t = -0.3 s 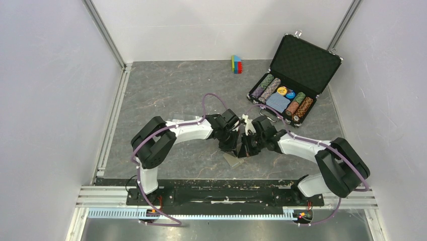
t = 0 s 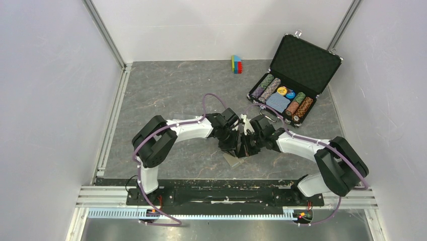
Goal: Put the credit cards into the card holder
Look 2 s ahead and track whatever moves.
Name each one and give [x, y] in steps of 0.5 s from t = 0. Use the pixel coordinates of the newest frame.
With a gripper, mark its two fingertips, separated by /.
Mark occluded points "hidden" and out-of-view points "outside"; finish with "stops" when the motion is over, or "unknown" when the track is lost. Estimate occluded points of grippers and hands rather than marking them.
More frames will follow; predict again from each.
robot's left gripper: [235, 155]/[237, 155] [223, 120]/[235, 118] [162, 108]/[178, 105] [157, 117]/[174, 117] [153, 113]/[169, 114]
robot's right gripper: [238, 156]/[238, 156] [240, 130]/[256, 127] [276, 137]/[295, 138] [287, 120]/[307, 121] [286, 117]/[305, 118]

